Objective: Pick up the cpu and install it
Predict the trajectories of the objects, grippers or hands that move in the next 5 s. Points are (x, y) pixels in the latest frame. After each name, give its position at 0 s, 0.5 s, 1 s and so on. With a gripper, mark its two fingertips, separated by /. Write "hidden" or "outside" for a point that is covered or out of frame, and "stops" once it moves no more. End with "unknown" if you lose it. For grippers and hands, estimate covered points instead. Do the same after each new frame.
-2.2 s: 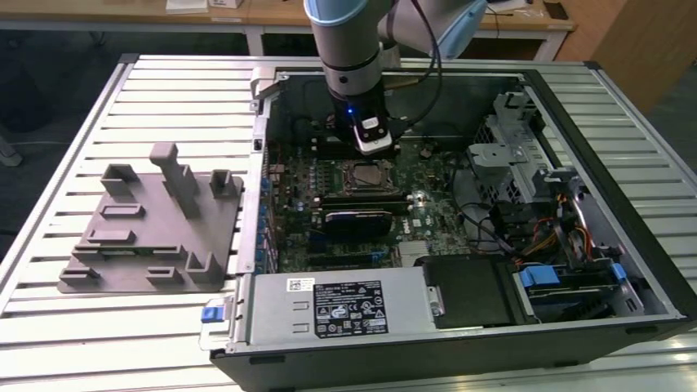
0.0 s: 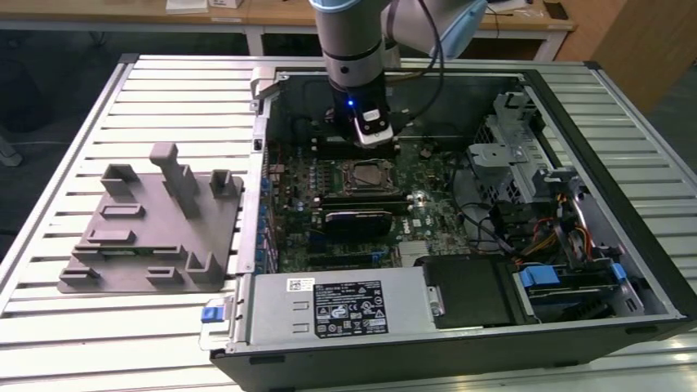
gripper: (367, 158)/(366, 158) (363, 163)/(363, 162) (363, 169)/(363, 169) (364, 175)/(364, 175) (364, 176)/(364, 176) (364, 176)/(364, 176) (364, 175)/(364, 175) (365, 171)/(364, 171) (365, 166)/(365, 166) stops

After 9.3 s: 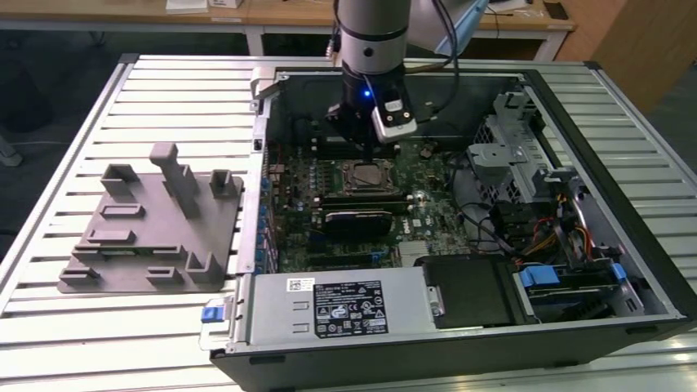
gripper: (368, 163)/(367, 163) (368, 167)/(368, 167) (369, 173)/(369, 173) (370, 178)/(370, 178) (370, 181)/(370, 181) (370, 184)/(370, 184) (369, 184)/(369, 184) (364, 187)/(364, 187) (360, 190)/(360, 190) stops

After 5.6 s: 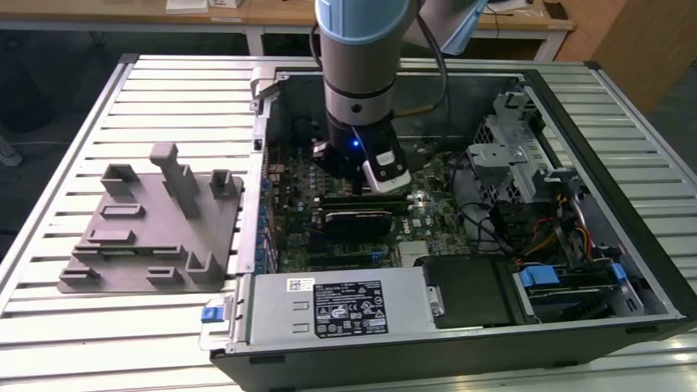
gripper: (357, 194)/(356, 194) (355, 195)/(354, 195) (352, 195)/(352, 195) (350, 194)/(349, 194) (347, 193)/(347, 193) (346, 194)/(346, 194) (345, 194)/(344, 194) (343, 193)/(343, 193) (343, 193)/(343, 193) (343, 190)/(343, 190) (344, 184)/(344, 184)

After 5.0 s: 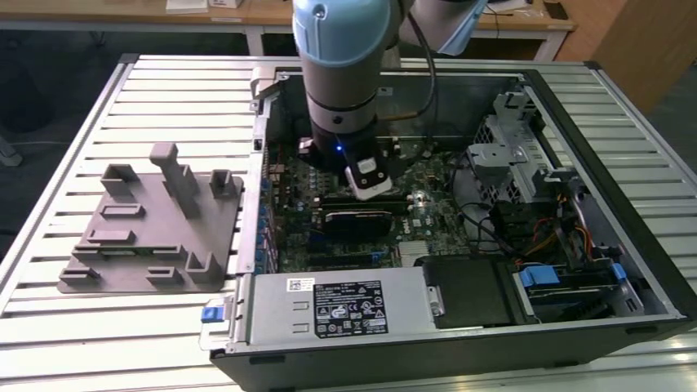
gripper: (344, 184)/(344, 184) (345, 179)/(344, 179) (346, 175)/(345, 175) (347, 172)/(346, 172) (351, 171)/(351, 171) (355, 173)/(355, 173) (358, 175)/(357, 175) (359, 177)/(359, 177) (359, 178)/(359, 178) stops

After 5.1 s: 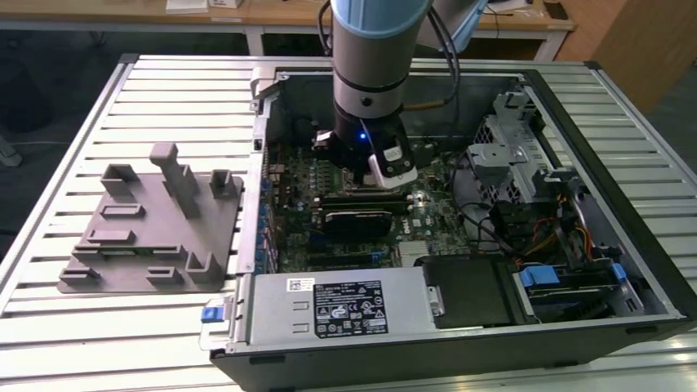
gripper: (358, 183)/(358, 183) (357, 187)/(357, 186) (353, 189)/(353, 189) (353, 191)/(352, 191) (352, 190)/(352, 190) (352, 194)/(351, 194) (350, 195)/(349, 195) (348, 193)/(348, 193) stops

